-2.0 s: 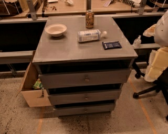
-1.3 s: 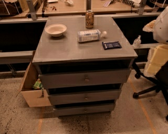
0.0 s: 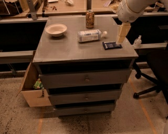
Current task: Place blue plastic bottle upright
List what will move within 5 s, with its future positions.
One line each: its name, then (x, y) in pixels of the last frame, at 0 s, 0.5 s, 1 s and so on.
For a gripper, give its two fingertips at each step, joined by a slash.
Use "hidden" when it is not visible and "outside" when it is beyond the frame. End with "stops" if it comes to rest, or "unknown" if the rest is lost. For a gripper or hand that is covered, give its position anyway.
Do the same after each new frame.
clear plastic bottle with blue label: (91, 36) (91, 36) (91, 36) (91, 36) (91, 36) (92, 36) (92, 37) (93, 35) (91, 23) (87, 17) (82, 25)
robot gripper with yellow fingers: (118, 43)/(111, 8) (114, 40)/(106, 6) (109, 37)/(101, 4) (102, 37)/(93, 8) (98, 40)/(88, 14) (94, 44)/(87, 22) (92, 45)/(88, 31) (92, 41)/(88, 29) (91, 29)/(85, 17) (88, 26)/(81, 14) (83, 33)/(76, 21)

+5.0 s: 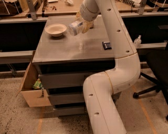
clear plastic bottle with blue label: (82, 25) (82, 18) (85, 18) (89, 30) (92, 36) (96, 36) (98, 32) (97, 34) (95, 38) (91, 39) (89, 41)
robot gripper with yellow fingers: (83, 33)/(76, 21) (84, 26)/(76, 13) (87, 26)/(79, 12) (90, 37)/(83, 24) (93, 43)/(87, 30) (97, 43)/(90, 31) (99, 40)/(91, 27) (97, 42)/(90, 28) (96, 46)/(89, 33) (93, 47)/(85, 34) (92, 48)/(82, 38)

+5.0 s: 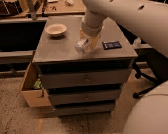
clear plastic bottle with blue label: (89, 41) (82, 39) (76, 36) (73, 34) (72, 34) (69, 32) (64, 29) (62, 27) (60, 26) (62, 26) (64, 25)
robot gripper with yellow fingers: (92, 48)/(82, 38) (87, 46)/(75, 37) (82, 43)/(69, 37) (79, 42)/(65, 36) (78, 42)/(65, 37) (76, 40)/(61, 36) (71, 37)/(56, 33) (67, 34)/(55, 32) (64, 31)/(54, 32) (65, 30)/(57, 32) (65, 29)/(59, 32)

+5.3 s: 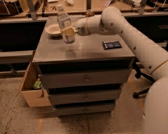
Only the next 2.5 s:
clear plastic bottle with blue label: (66, 25) (68, 27) (71, 29) (73, 30) (74, 32) (74, 32)
robot gripper with yellow fingers: (66, 29)/(61, 32) (68, 30)/(63, 34) (70, 30)/(65, 36) (72, 31)/(68, 37) (72, 31)/(68, 38) (73, 30)/(68, 41)

